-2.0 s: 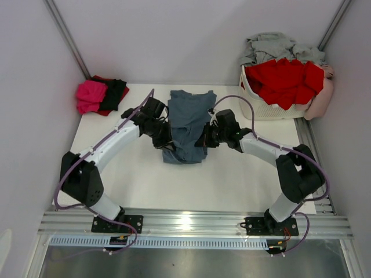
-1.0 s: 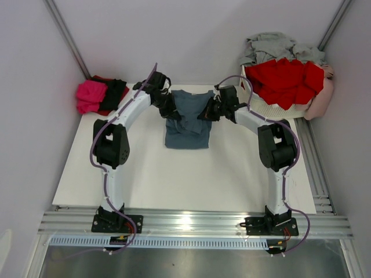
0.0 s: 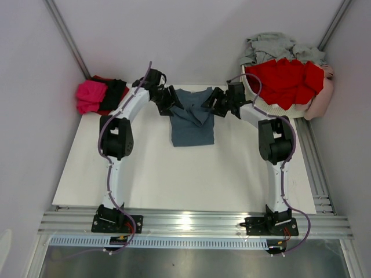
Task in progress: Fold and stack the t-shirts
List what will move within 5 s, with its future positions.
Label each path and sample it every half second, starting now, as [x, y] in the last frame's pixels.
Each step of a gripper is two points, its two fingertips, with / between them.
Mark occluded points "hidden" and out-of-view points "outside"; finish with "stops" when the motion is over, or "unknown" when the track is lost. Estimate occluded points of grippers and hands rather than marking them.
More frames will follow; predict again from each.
blue-grey t-shirt: [192, 117] [192, 117] [192, 117] [193, 118] [192, 126] [192, 139] [191, 153] [191, 159] stops
robot's left gripper: [174, 115]/[184, 109] [170, 139]/[180, 133] [172, 142]/[182, 137] [174, 147]/[180, 144] [181, 150]/[181, 150] [174, 182]/[174, 182] [162, 193]/[177, 191] [156, 166]/[175, 164] [144, 155]/[163, 151] [142, 157]/[161, 153] [143, 157]/[162, 154]
robot's right gripper: [202, 106]/[211, 112] [201, 115]/[212, 119] [204, 131]/[216, 134] [206, 138]/[211, 139] [207, 145]/[207, 145] [207, 165]/[207, 165] [212, 175]/[224, 176] [208, 158]/[218, 159] [201, 163]/[206, 168] [194, 168]/[194, 168] [192, 155]/[192, 155]

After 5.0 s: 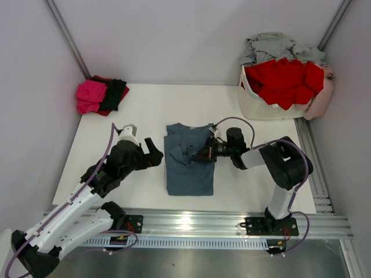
robot's left gripper: [143, 157]/[162, 154] [143, 157]/[162, 154] [144, 158]/[163, 154] [172, 130]/[189, 127] [178, 135]/[191, 134] [175, 143]/[184, 143] [171, 148]/[180, 147] [160, 152]/[175, 151] [159, 171]/[174, 169] [162, 181]/[176, 179] [178, 186]/[189, 184]
robot's right gripper: [192, 158]/[192, 158] [198, 139]/[198, 139] [197, 135]/[203, 140] [197, 132]/[207, 135] [202, 128]/[213, 130] [202, 136]/[211, 138] [206, 142]/[208, 143] [212, 142]/[218, 143] [211, 159]/[225, 160] [210, 170]/[222, 173] [206, 176]/[213, 179]

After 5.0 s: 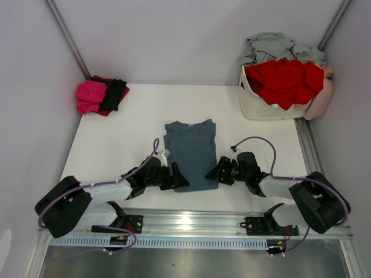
blue-grey t-shirt: [191, 156] [193, 161] [194, 162] [195, 162] [193, 163] [189, 159] [185, 152] [184, 154] [186, 161] stops
robot's left gripper: [178, 186]/[189, 184] [177, 192]/[182, 191] [171, 185]/[179, 185] [175, 190]/[189, 189] [192, 193]/[192, 193] [184, 183]/[184, 183] [177, 167]/[177, 167] [172, 172]/[182, 171] [168, 168]/[184, 167] [185, 161]/[187, 160] [191, 164]/[191, 164]
robot's right gripper: [206, 176]/[213, 179] [212, 181]/[212, 181] [213, 181]/[213, 181] [212, 185]/[212, 185] [211, 187]/[211, 187] [208, 174]/[208, 174] [200, 156]/[200, 156] [203, 161]/[203, 161] [206, 168]/[206, 168] [206, 169]/[206, 169] [202, 162]/[202, 162]

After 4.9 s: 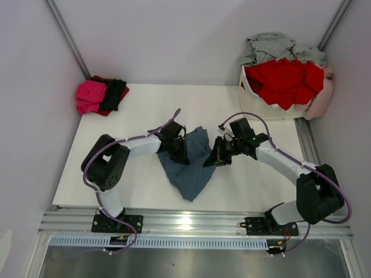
blue-grey t-shirt: [187, 162] [187, 159] [186, 148] [185, 137] [185, 129] [188, 130] [190, 137] [190, 138] [190, 138] [191, 137] [192, 135]
robot's left gripper: [189, 163]/[189, 163] [193, 166]/[193, 166] [179, 154]/[185, 154] [165, 151]/[175, 149] [163, 157]/[172, 155] [165, 157]/[174, 156] [163, 157]/[172, 155] [160, 152]/[170, 150] [159, 154]/[168, 152] [156, 152]/[165, 151] [152, 155]/[161, 154]
robot's right gripper: [204, 165]/[204, 165] [197, 154]/[197, 154] [195, 144]/[195, 144] [193, 132]/[193, 132] [191, 121]/[198, 125] [193, 112]/[205, 113] [204, 113]/[217, 113] [200, 165]/[212, 165] [186, 178]/[195, 177] [173, 175]/[183, 171] [184, 171]/[189, 166]

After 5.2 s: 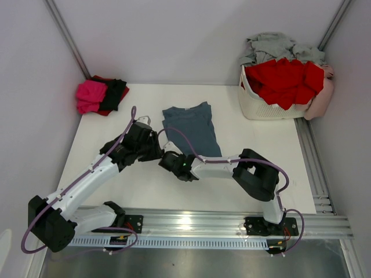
blue-grey t-shirt: [193, 134] [194, 133] [191, 128] [193, 149] [192, 154] [184, 148] [178, 144] [175, 132] [179, 122] [189, 112] [192, 109]
robot's left gripper: [152, 155]/[162, 153] [151, 154]/[160, 152] [151, 153]/[160, 151] [150, 154]/[160, 152] [151, 154]/[161, 152] [147, 153]/[157, 151] [144, 153]/[154, 151] [132, 154]/[147, 150] [127, 160]/[147, 154] [128, 162]/[147, 155] [132, 159]/[152, 152]
robot's right gripper: [188, 167]/[189, 167] [193, 164]/[193, 164] [189, 144]/[189, 144] [198, 167]/[198, 167] [201, 160]/[201, 160] [176, 139]/[176, 139] [167, 138]/[167, 138] [166, 120]/[166, 120] [175, 109]/[175, 109] [189, 94]/[189, 94] [200, 102]/[210, 102]

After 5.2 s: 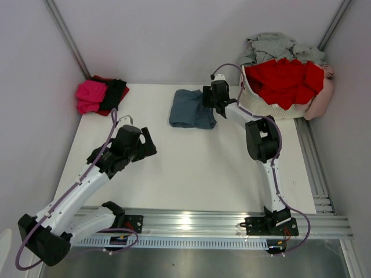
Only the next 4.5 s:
blue-grey t-shirt: [192, 109] [192, 109] [192, 109] [192, 109] [192, 109] [193, 110] [195, 121] [196, 144] [196, 151] [196, 151]
robot's left gripper: [135, 154]/[154, 147] [154, 132]/[173, 126] [173, 129]/[189, 124] [179, 126]/[193, 122] [185, 121]/[189, 120] [189, 124]/[189, 124] [180, 147]/[180, 147] [169, 152]/[169, 152] [159, 151]/[165, 149] [150, 148]/[162, 146]
robot's right gripper: [204, 102]/[215, 101] [207, 105]/[217, 104] [207, 122]/[216, 122] [205, 121]/[214, 121] [203, 119]/[211, 119] [204, 121]/[206, 121] [199, 140]/[199, 140] [201, 164]/[208, 163] [202, 155]/[203, 155] [196, 159]/[202, 160]

